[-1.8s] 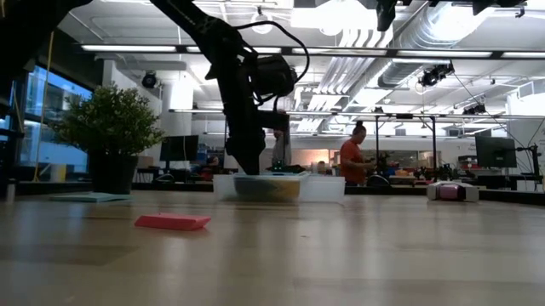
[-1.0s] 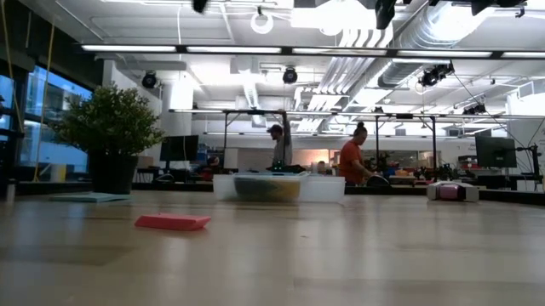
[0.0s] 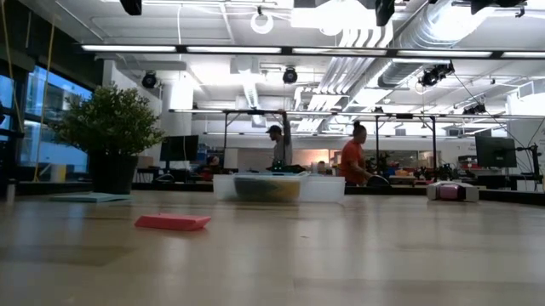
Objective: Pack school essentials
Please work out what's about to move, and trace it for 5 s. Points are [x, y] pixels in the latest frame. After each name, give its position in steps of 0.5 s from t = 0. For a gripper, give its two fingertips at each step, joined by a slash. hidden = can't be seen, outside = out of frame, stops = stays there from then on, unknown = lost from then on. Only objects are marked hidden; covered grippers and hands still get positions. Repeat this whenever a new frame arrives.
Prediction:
red pen: hidden hidden hidden hidden hidden hidden hidden hidden [490, 84] [347, 20] [338, 12]
robot's right gripper: outside outside outside outside/[347, 9] [529, 49]/outside outside outside outside [517, 74]/[517, 75] [326, 0]/[326, 1] [332, 5]/[332, 5]

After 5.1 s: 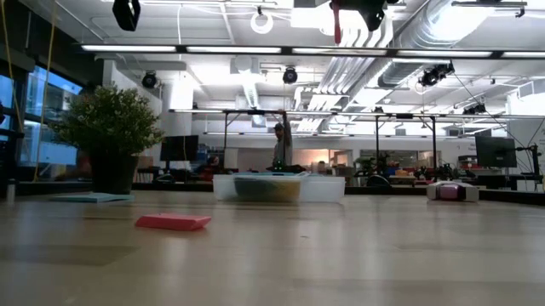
red pen: [336, 10] [313, 46] [296, 134] [295, 171] hidden hidden hidden hidden hidden hidden hidden
robot's left gripper: outside outside outside outside outside outside outside outside outside outside [231, 37]/[215, 9]
robot's right gripper: [332, 4]/[332, 5] [315, 34]/[315, 34] [297, 146]/[297, 146] [302, 177]/[301, 177] [301, 177]/[299, 176] [326, 110]/[325, 116] [351, 1]/[348, 12] outside stops

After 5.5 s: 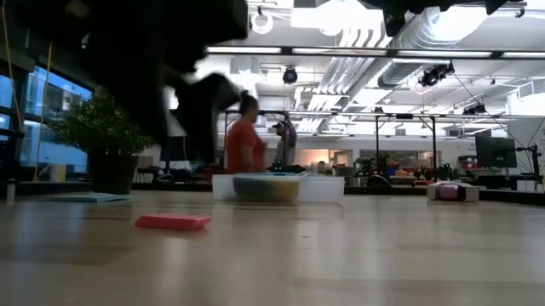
pink eraser: [173, 222] [173, 222] [173, 222] [170, 222] [170, 206] [189, 115] [220, 2] hidden hidden hidden [248, 4]
robot's left gripper: [211, 154]/[168, 136] [207, 221]/[163, 221] [198, 220]/[171, 228] [173, 229]/[156, 231] [167, 216]/[153, 214] [199, 120]/[193, 115] outside outside outside outside [252, 1]/outside

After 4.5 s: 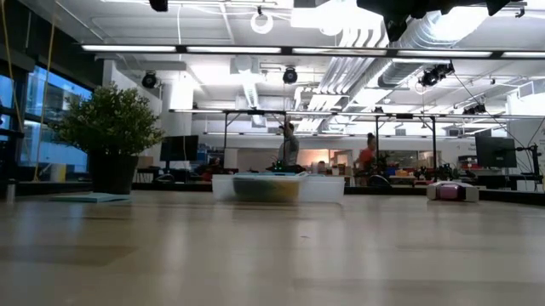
pink eraser: hidden [248, 4] [284, 78] [281, 158] [272, 175] hidden hidden hidden hidden hidden hidden
robot's left gripper: outside [252, 1]/outside [289, 85]/[292, 81] [283, 159]/[287, 158] [273, 175]/[277, 175] [273, 137]/[283, 134] outside outside outside stops
robot's right gripper: [357, 5]/[357, 5] [356, 5]/[356, 5] [357, 5]/[357, 5] [357, 7]/[357, 7] [357, 7]/[357, 7] [357, 7]/[357, 7] [359, 11]/[359, 11] [359, 11]/[359, 11] [359, 10]/[359, 10] outside outside

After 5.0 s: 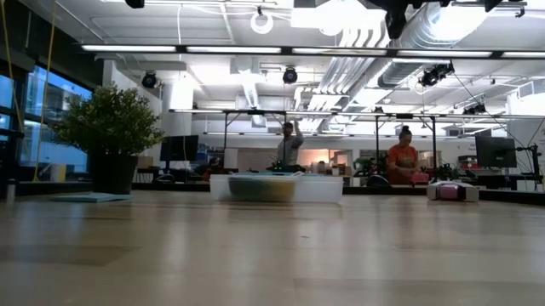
robot's right gripper: outside outside/[386, 29] outside outside outside outside outside outside outside outside [473, 70]/[473, 70]

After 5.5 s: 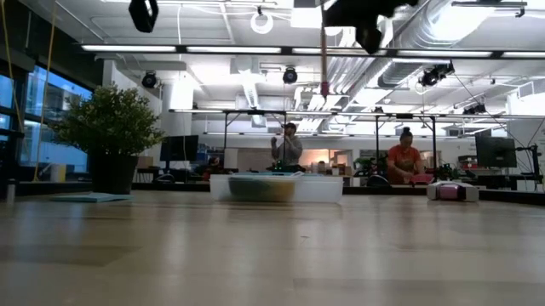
pencil with pink eraser cap: [324, 49] [301, 40] [299, 48] [291, 106] [289, 141] [290, 141] [294, 154] [285, 151] [284, 157] [289, 163] [291, 164]
clear plastic box: [276, 188] [276, 188] [276, 188] [277, 188] [283, 188] [284, 188] [283, 188] [281, 188] [284, 188] [288, 188] [291, 189]
green and yellow crayon pack: [262, 189] [262, 189] [262, 189] [263, 189] [269, 189] [271, 189] [269, 189] [267, 189] [270, 189] [274, 189] [277, 189]
robot's right gripper: [323, 23]/[323, 23] [299, 4]/[299, 4] [299, 5]/[299, 5] [283, 88]/[283, 88] [276, 137]/[276, 137] [276, 130]/[276, 130] [280, 143]/[280, 143] [268, 126]/[268, 126] [267, 149]/[267, 149] [276, 156]/[276, 156] [277, 156]/[277, 156]

